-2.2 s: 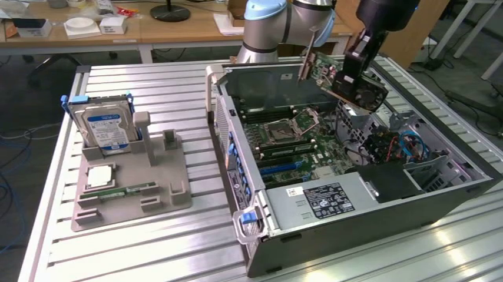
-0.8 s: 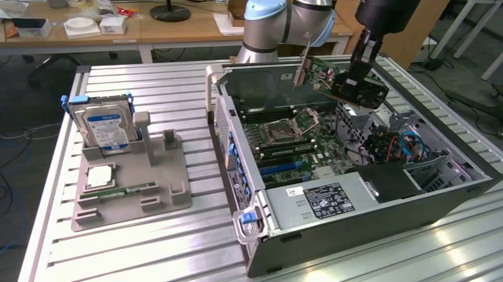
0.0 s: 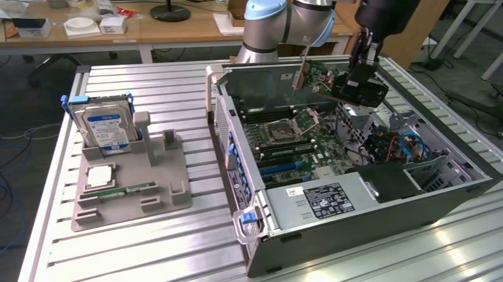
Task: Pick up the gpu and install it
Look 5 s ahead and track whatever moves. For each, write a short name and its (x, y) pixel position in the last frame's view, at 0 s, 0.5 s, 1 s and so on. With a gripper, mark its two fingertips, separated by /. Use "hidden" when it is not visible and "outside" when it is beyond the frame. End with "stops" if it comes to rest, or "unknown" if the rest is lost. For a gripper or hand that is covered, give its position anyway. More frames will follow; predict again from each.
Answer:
green graphics card with black cooler: (342, 82) (341, 83) (340, 84) (340, 85) (339, 86) (339, 88) (339, 89) (337, 92) (335, 95) (333, 98) (331, 101)
gripper: (346, 89)/(346, 95) (346, 90)/(346, 96) (345, 91)/(346, 96) (344, 91)/(346, 97) (343, 92)/(346, 98) (343, 93)/(347, 99) (343, 93)/(347, 99) (343, 94)/(347, 100) (342, 97)/(346, 103) (339, 100)/(343, 106) (333, 104)/(337, 110)

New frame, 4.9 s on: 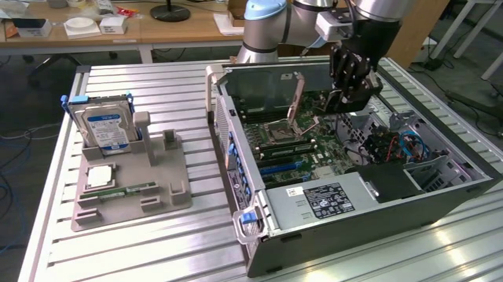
green graphics card with black cooler: (332, 100) (327, 106) (322, 112) (318, 116) (314, 120) (310, 123) (306, 126) (302, 129) (299, 131) (294, 134) (292, 136)
gripper: (334, 104)/(338, 110) (332, 107)/(336, 113) (325, 114)/(329, 120) (322, 119)/(326, 125) (320, 122)/(324, 128) (317, 125)/(320, 131) (311, 127)/(314, 133) (306, 129)/(309, 135) (305, 130)/(308, 136) (300, 132)/(303, 139) (297, 135)/(300, 141)

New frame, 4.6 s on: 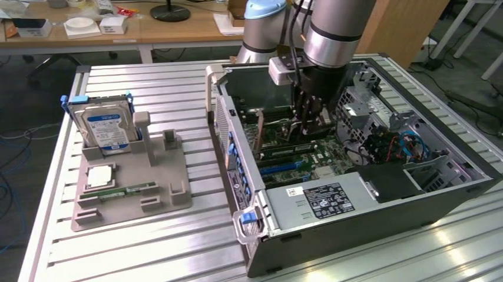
green graphics card with black cooler: (293, 134) (292, 136) (290, 139) (289, 141) (287, 144) (286, 146) (285, 148) (284, 149) (283, 150) stops
gripper: (298, 133)/(302, 139) (297, 136)/(301, 142) (297, 139)/(300, 146) (293, 141)/(296, 148) (293, 144)/(296, 150) (292, 146)/(295, 152) (290, 147)/(293, 153) (290, 149)/(293, 155) (288, 150)/(291, 157) stops

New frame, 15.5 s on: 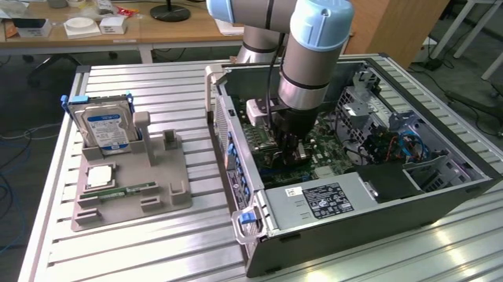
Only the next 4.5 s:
gripper: (279, 161)/(282, 167) (279, 161)/(282, 168) (279, 163)/(282, 169) (279, 163)/(282, 169) (279, 162)/(282, 169) (279, 158)/(283, 166) (281, 151)/(285, 160) (283, 144)/(287, 153) (285, 143)/(287, 148) (286, 145)/(286, 146)

